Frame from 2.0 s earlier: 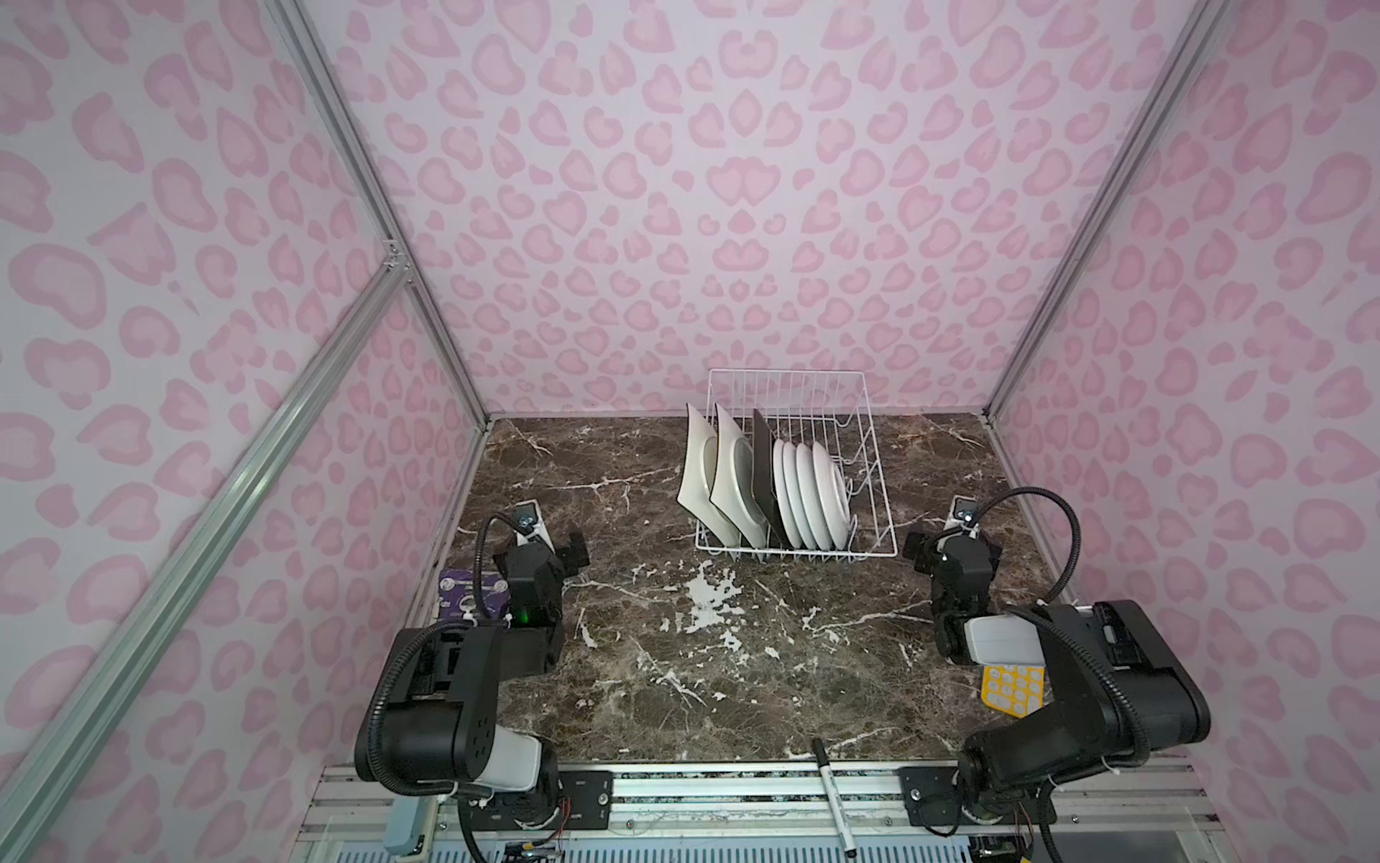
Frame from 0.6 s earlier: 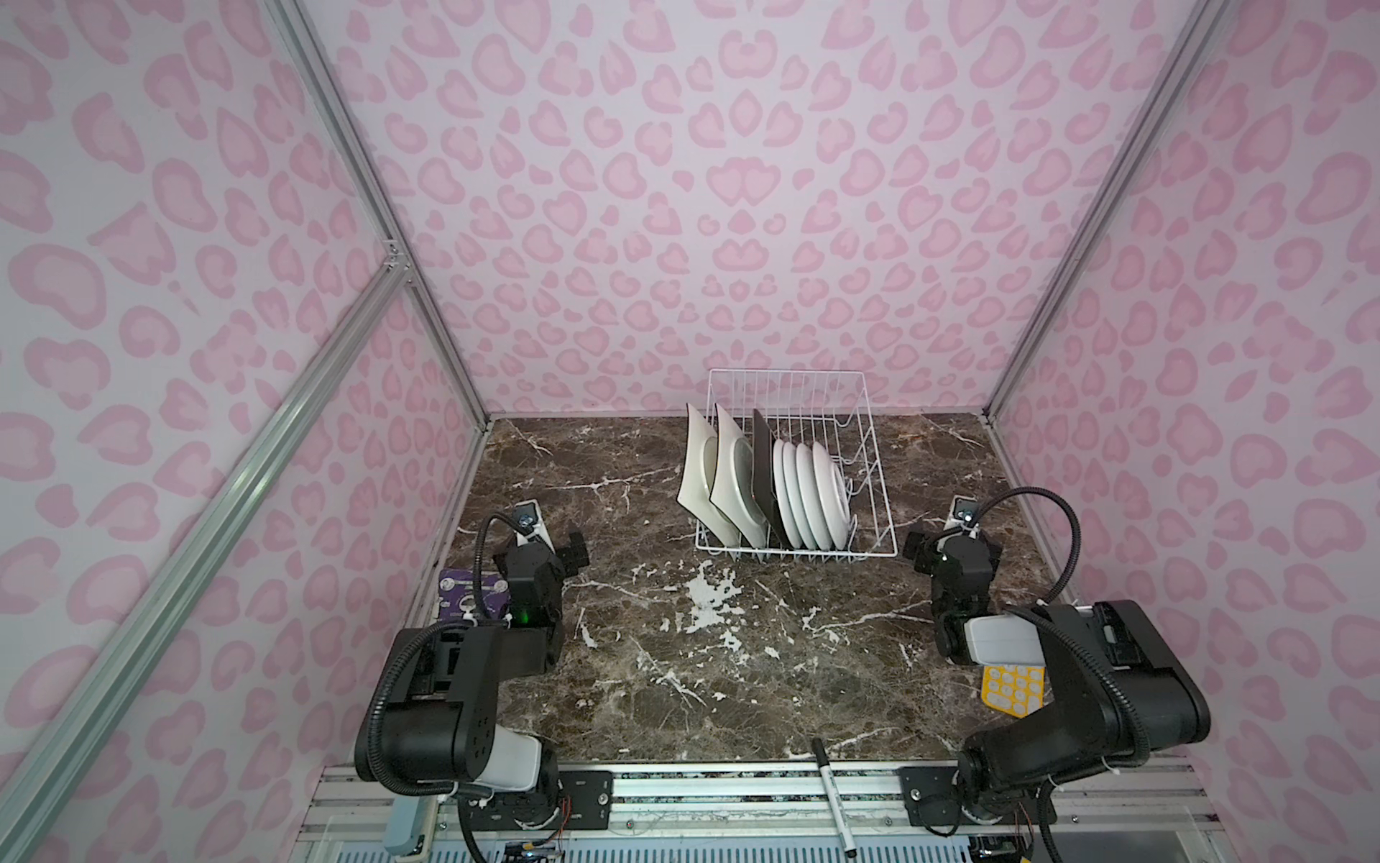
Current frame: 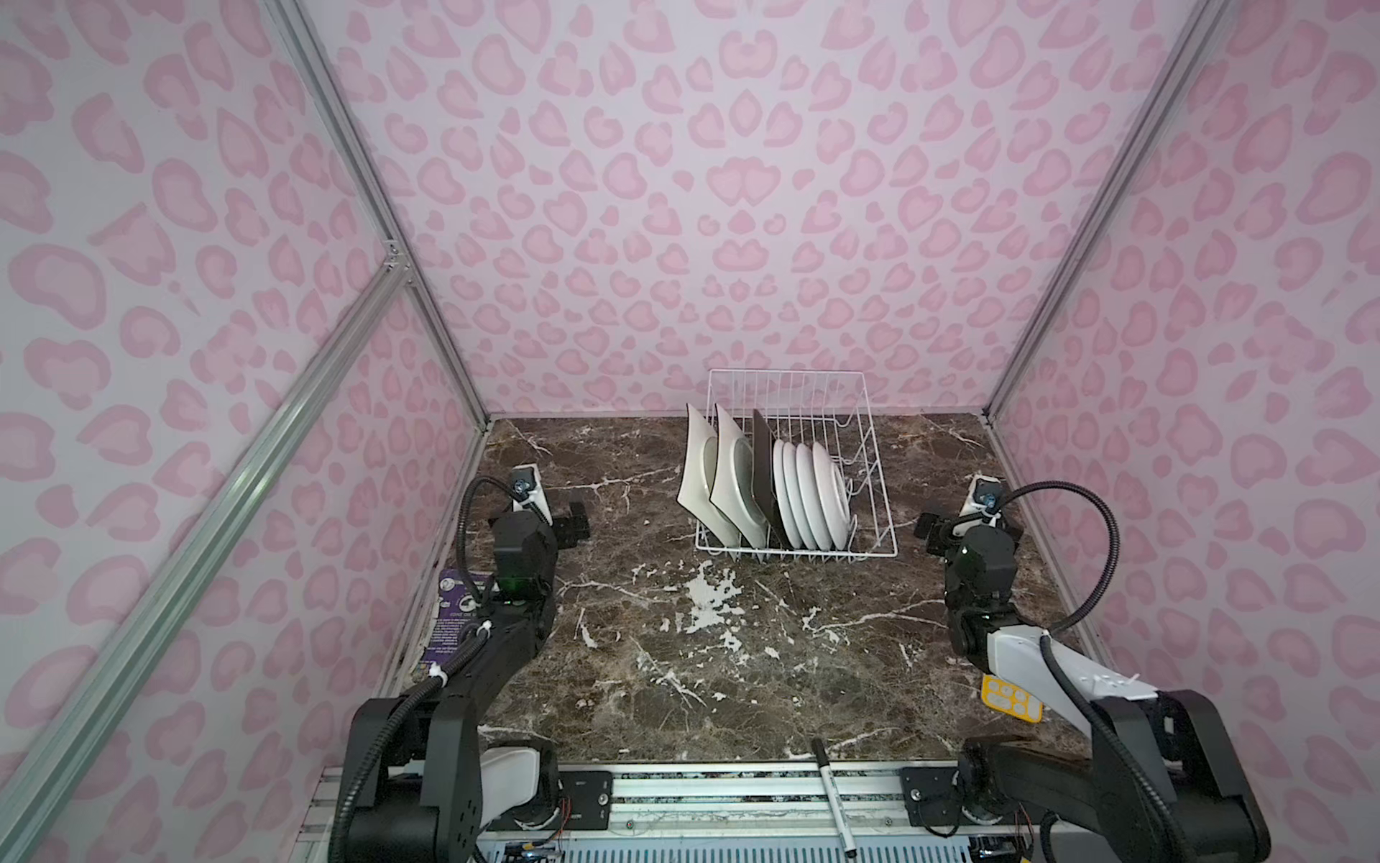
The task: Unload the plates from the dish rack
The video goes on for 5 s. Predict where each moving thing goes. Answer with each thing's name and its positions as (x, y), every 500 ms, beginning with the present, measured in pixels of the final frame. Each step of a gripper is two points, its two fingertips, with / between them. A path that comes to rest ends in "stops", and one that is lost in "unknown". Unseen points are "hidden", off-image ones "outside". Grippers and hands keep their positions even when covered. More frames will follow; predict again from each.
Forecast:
robot's left gripper: (517, 499)/(573, 492) (532, 443)/(592, 443) (569, 435)/(626, 437) (612, 443)/(665, 442) (655, 451)/(695, 449) (680, 459)/(710, 457) (691, 469)/(713, 467) (696, 473)/(713, 471) (707, 474)/(715, 472) stops
robot's right gripper: (935, 496)/(997, 510) (937, 478)/(1000, 489) (908, 467)/(968, 467) (858, 470)/(913, 459) (840, 478)/(893, 462) (845, 486)/(900, 471) stops

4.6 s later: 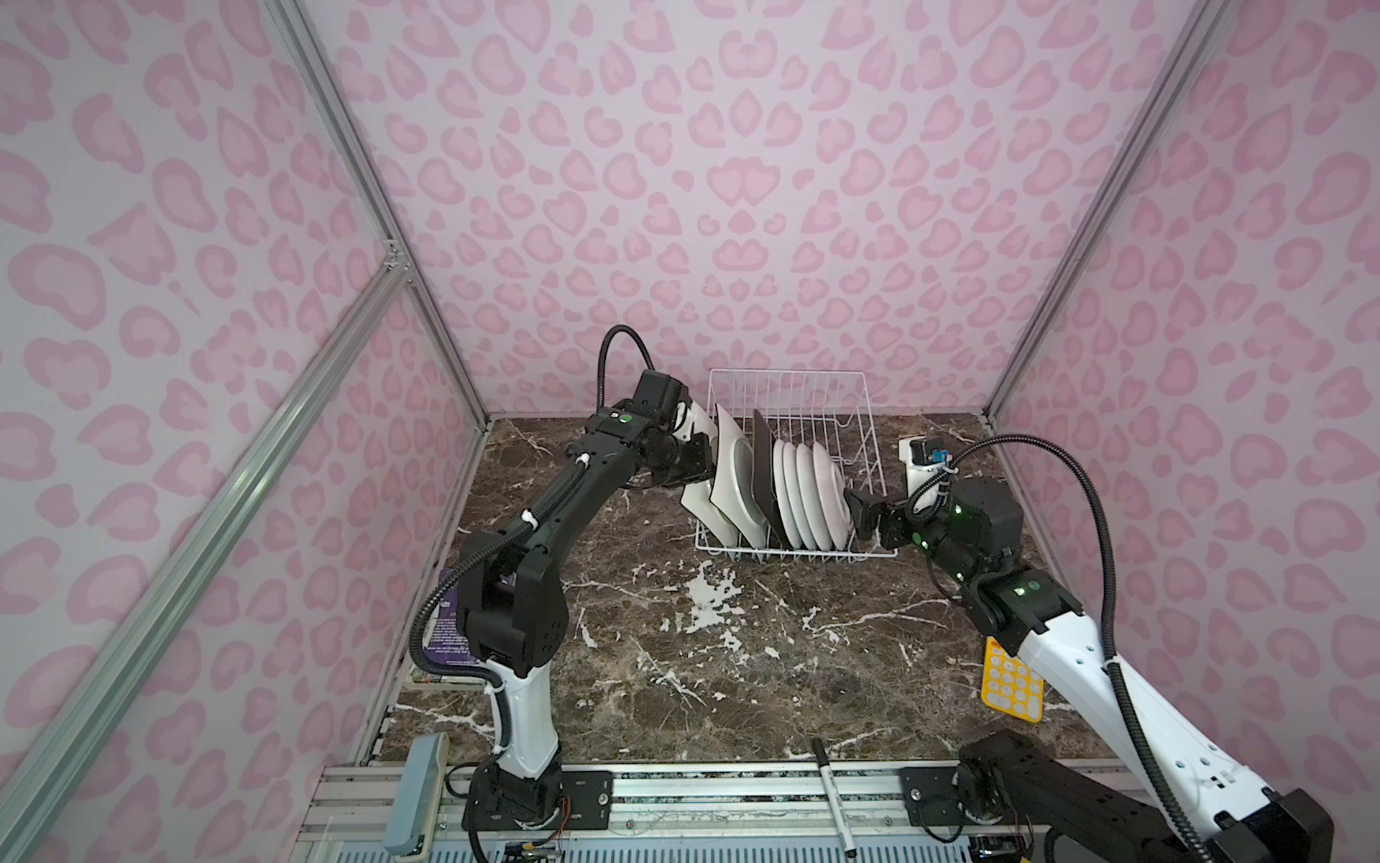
white square plate: (707, 475) (703, 469) (698, 464) (693, 457) (687, 450) (681, 445) (660, 432) (654, 413) (673, 417) (698, 435) (716, 447)
robot's left gripper: (710, 475)/(716, 473) (709, 471)/(715, 469) (704, 461)/(710, 459) (694, 453)/(701, 451) (688, 448)/(695, 446) (681, 449)/(688, 448) (665, 442)/(673, 442) (636, 439)/(644, 443) (651, 458)/(657, 465) (679, 477)/(683, 484) (693, 476)/(696, 483)
robot's right gripper: (846, 491)/(900, 477) (846, 492)/(900, 479) (846, 491)/(900, 478) (843, 489)/(897, 478) (839, 488)/(892, 477) (836, 489)/(888, 477) (833, 480)/(885, 468) (831, 449)/(885, 441) (831, 417)/(874, 424) (802, 406)/(832, 423) (773, 416)/(797, 432)

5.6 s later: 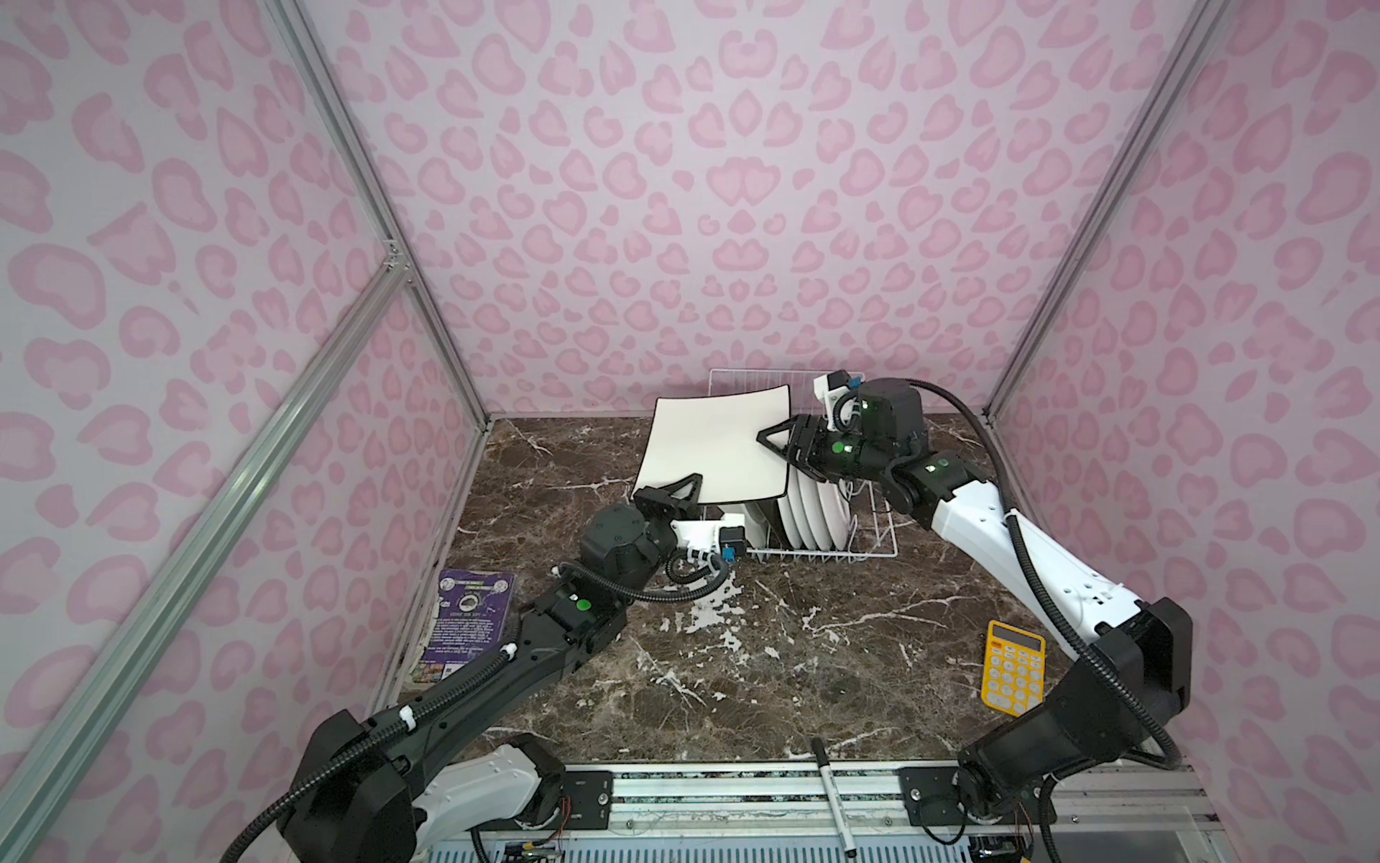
white square plate: (718, 447) (717, 449) (716, 450) (729, 436) (746, 420) (762, 405) (765, 414) (758, 417) (749, 420) (741, 424) (735, 427)
robot's left gripper: (698, 475)/(700, 482) (700, 480)/(701, 486) (698, 480)/(699, 486) (694, 463)/(702, 488) (687, 455)/(703, 488) (668, 444)/(698, 482) (583, 384)/(655, 409) (609, 401)/(665, 405) (639, 414)/(678, 404) (677, 425)/(700, 413) (692, 437)/(702, 429)
robot's right gripper: (758, 436)/(775, 449) (748, 442)/(760, 452) (753, 446)/(754, 448) (755, 437)/(757, 440) (767, 422)/(769, 425) (801, 399)/(803, 403) (804, 413)/(806, 417) (800, 410)/(802, 413) (790, 413)/(792, 416) (781, 416)/(782, 419) (774, 422)/(775, 425)

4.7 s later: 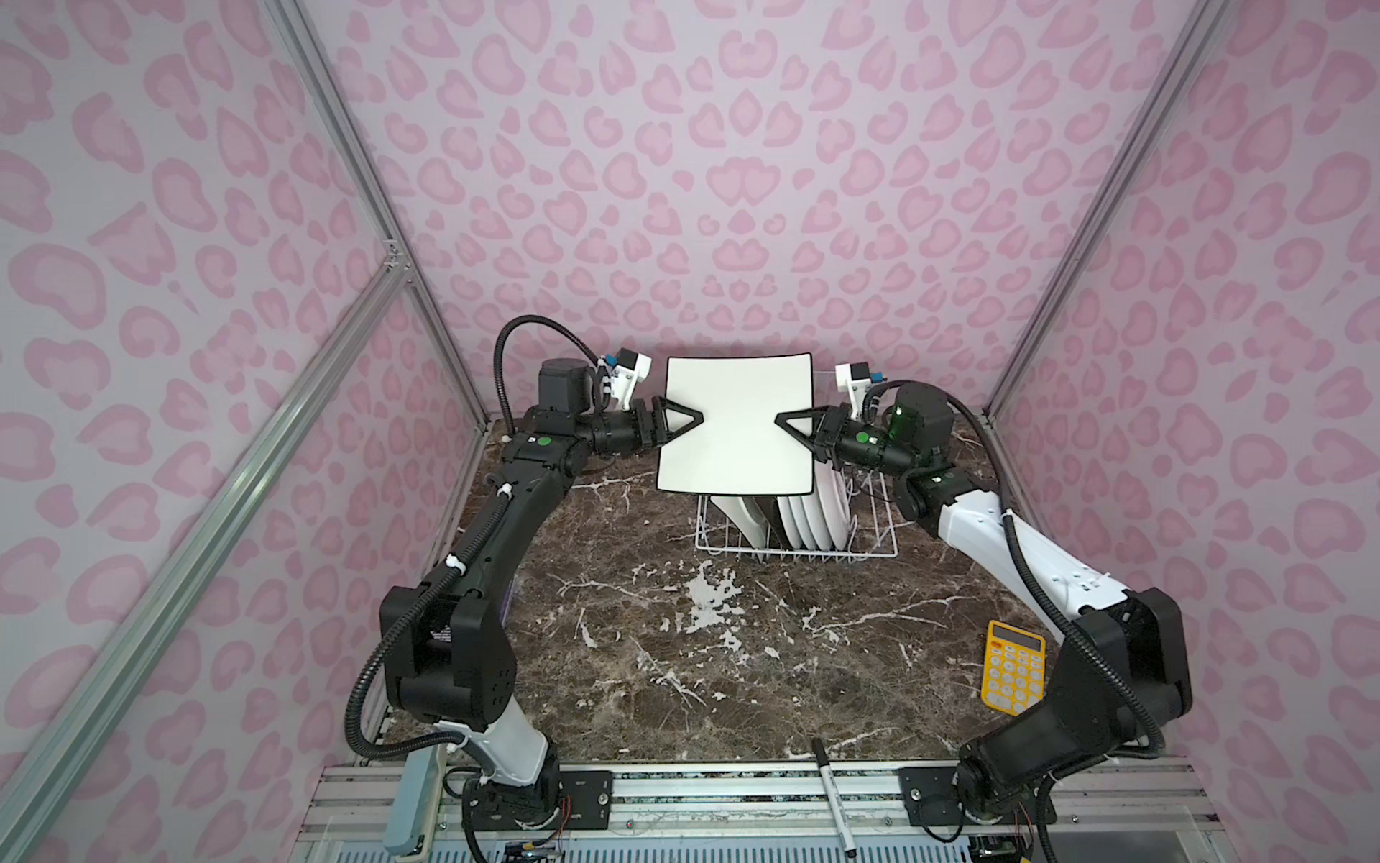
white square plate: (737, 425) (733, 428) (734, 428) (737, 431) (737, 429) (736, 422) (730, 417) (703, 416) (655, 427) (620, 442) (601, 460)
robot's left gripper: (684, 429)/(701, 418) (695, 437)/(701, 432) (700, 437)/(700, 436) (700, 437)/(702, 435) (700, 434)/(702, 431) (699, 429)/(701, 427) (693, 421)/(695, 419) (666, 419)/(670, 418) (620, 431)/(625, 430) (581, 445)/(588, 444) (568, 460)/(574, 459)
robot's right gripper: (777, 417)/(778, 420) (772, 422)/(773, 425) (771, 420)/(772, 423) (771, 420)/(773, 428) (769, 412)/(774, 427) (775, 403)/(790, 425) (798, 420)/(832, 433) (803, 448)/(846, 442) (787, 483)/(836, 460) (772, 498)/(821, 465) (763, 501)/(812, 466)

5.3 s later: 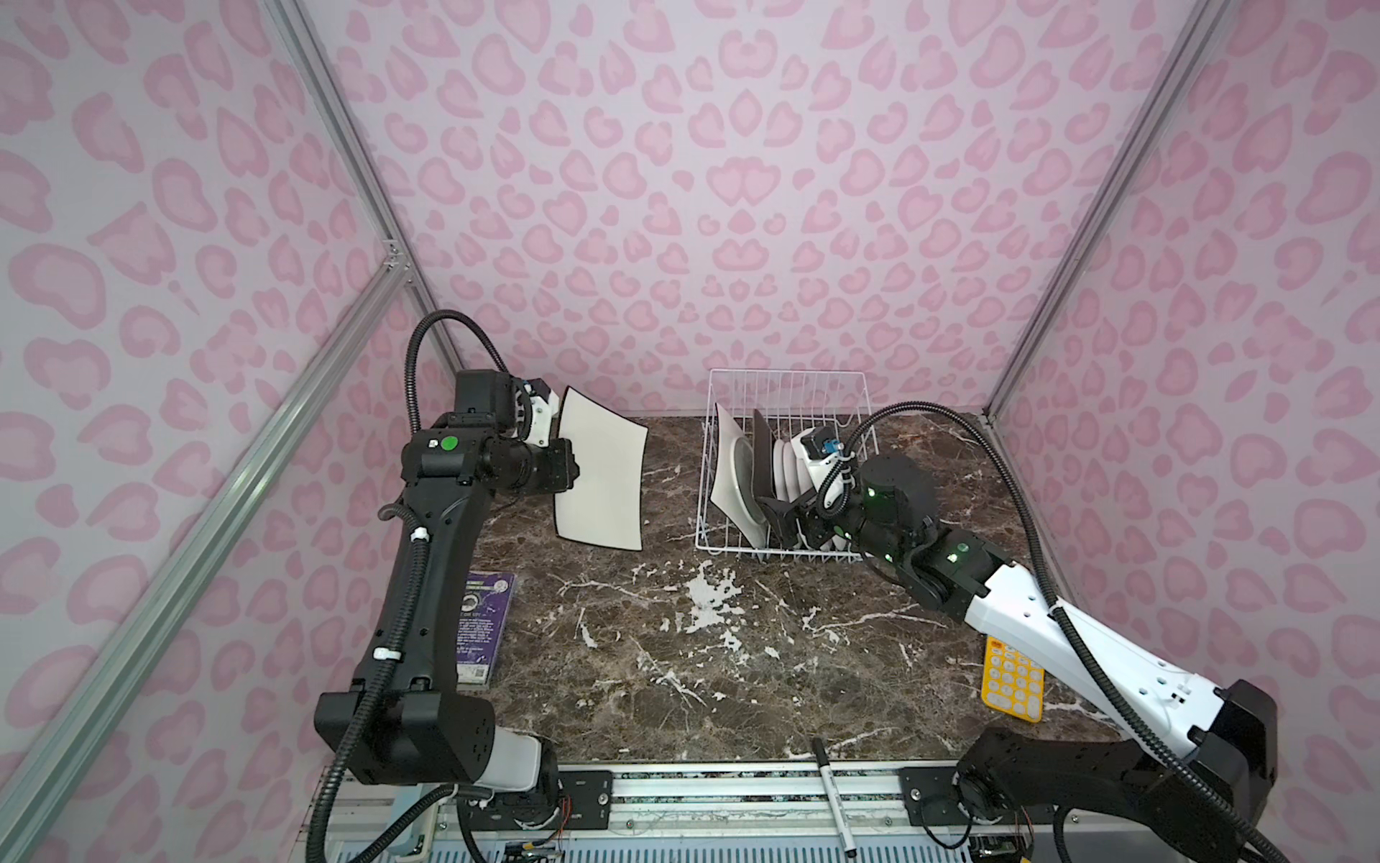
white square plate: (599, 472) (608, 486) (609, 499) (611, 509) (607, 514) (606, 517) (599, 521) (601, 522) (611, 522) stops
robot's left gripper: (571, 471)/(578, 471) (576, 486)/(582, 485) (578, 495)/(583, 493) (582, 507)/(585, 504) (581, 515)/(584, 512) (575, 523)/(580, 518) (569, 529)/(576, 522) (563, 530)/(573, 521) (563, 526)/(574, 516) (555, 524)/(573, 508) (541, 473)/(568, 455)

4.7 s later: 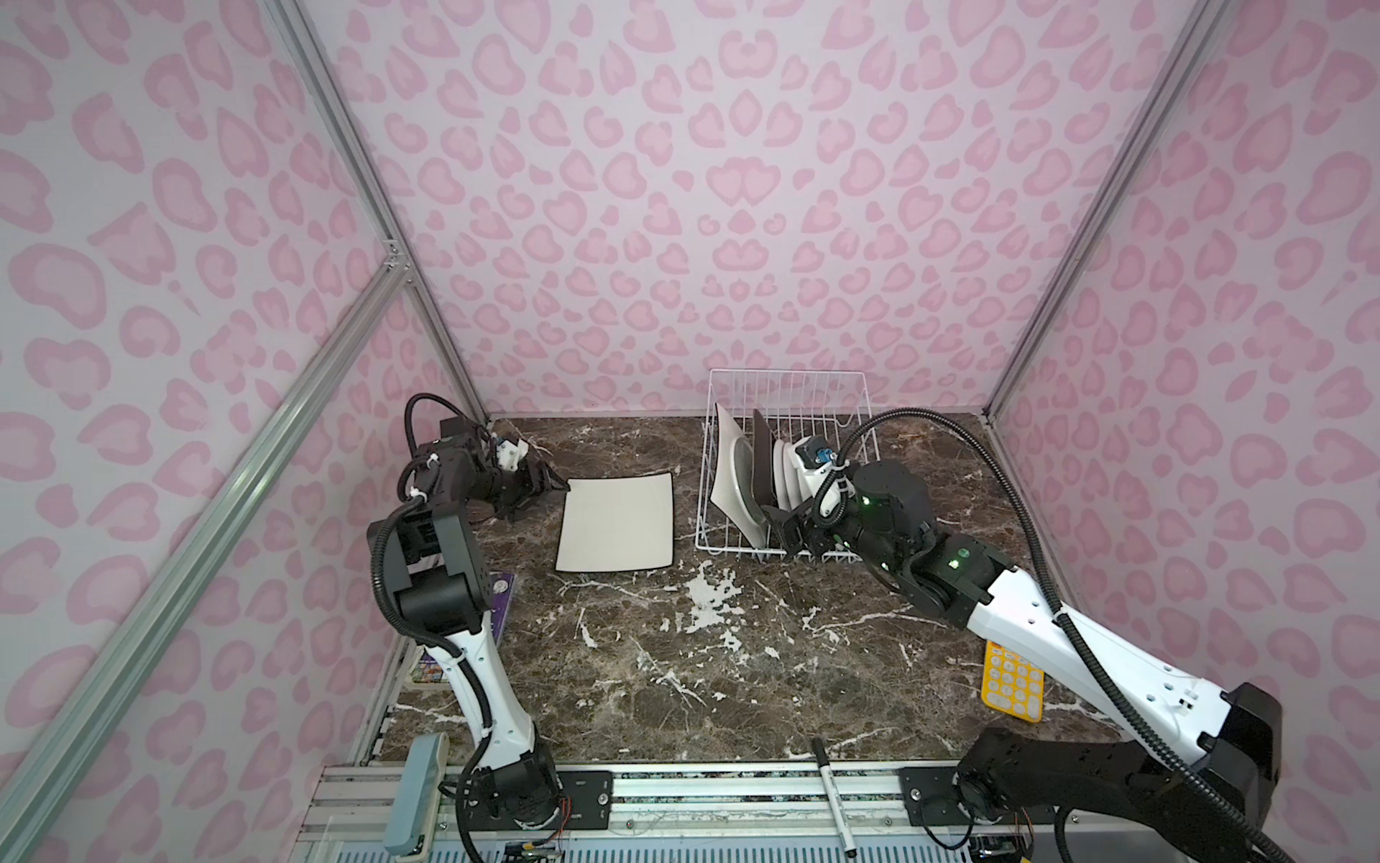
robot's left gripper: (546, 507)/(569, 489) (553, 454)/(583, 439) (608, 447)/(642, 438) (653, 450)/(687, 445) (693, 456)/(726, 453) (706, 461)/(733, 458) (716, 471)/(740, 468) (722, 471)/(740, 468) (733, 469)/(740, 467) stops

